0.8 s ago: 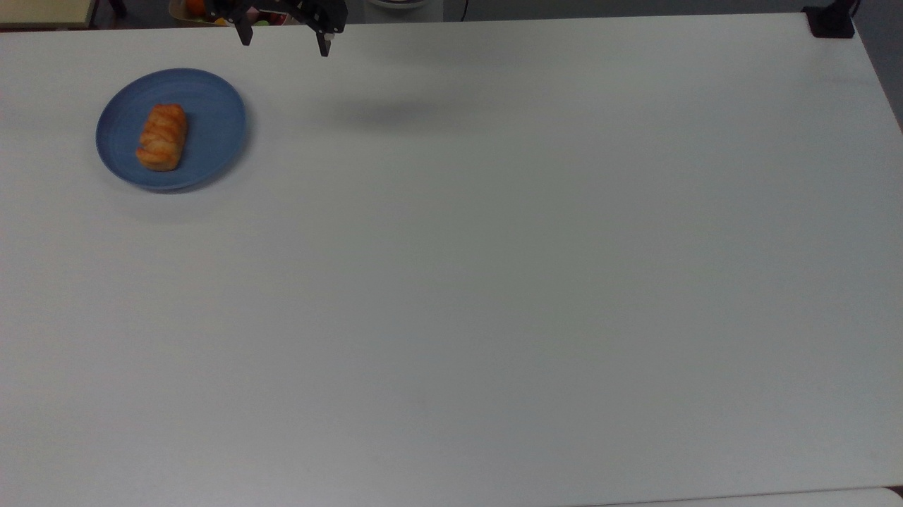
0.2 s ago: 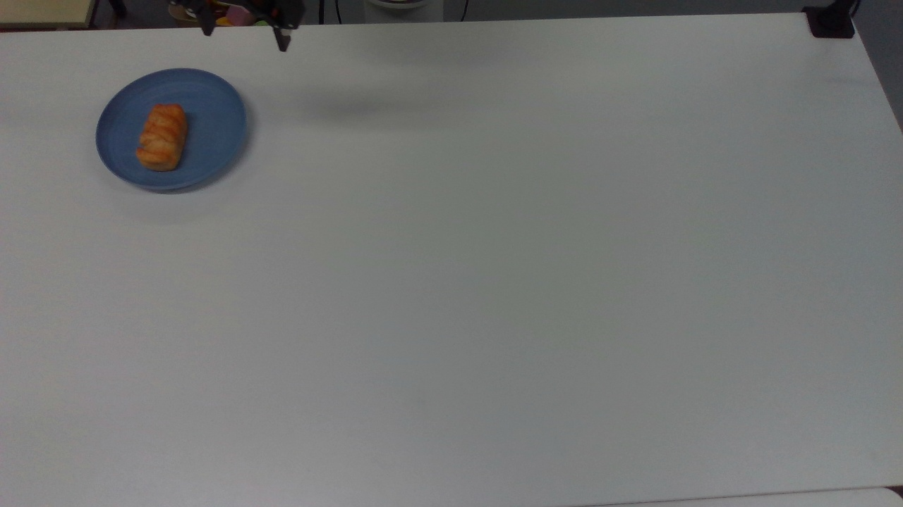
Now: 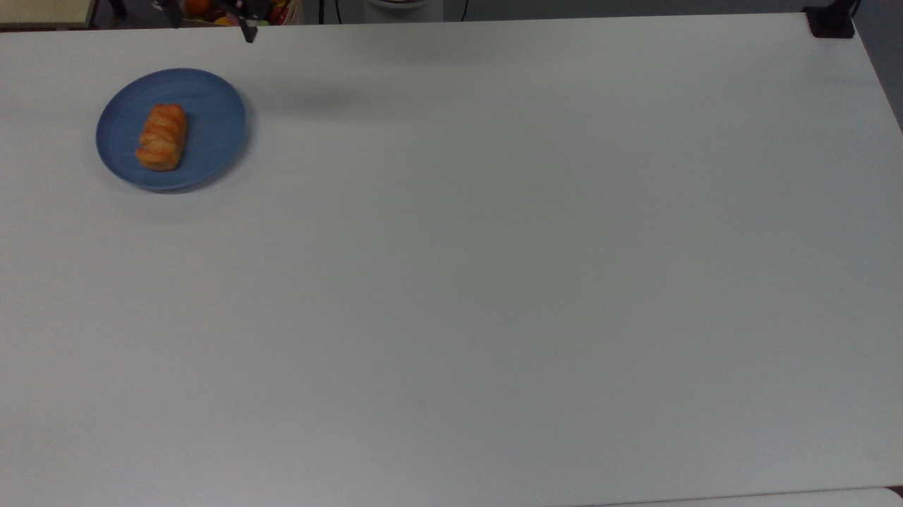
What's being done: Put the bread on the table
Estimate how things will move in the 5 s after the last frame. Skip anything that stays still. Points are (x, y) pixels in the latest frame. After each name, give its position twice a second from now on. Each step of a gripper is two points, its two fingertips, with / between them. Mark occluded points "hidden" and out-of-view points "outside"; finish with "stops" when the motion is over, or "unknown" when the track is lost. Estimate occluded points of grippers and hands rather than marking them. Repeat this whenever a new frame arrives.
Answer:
golden bread roll: (162, 137) (162, 137) (162, 137) (161, 137) (153, 139) (130, 139) (113, 176) (146, 263) (171, 290) (168, 293) (164, 294)
black robot gripper: (176, 27)/(250, 41) (96, 32)/(169, 43) (111, 83)/(174, 92) (130, 121)/(174, 127) (145, 130)/(162, 134) (121, 125)/(138, 130) (105, 161)/(122, 166) (137, 252)/(156, 255) (134, 280)/(187, 284) (116, 281)/(191, 287) (108, 227)/(183, 244)

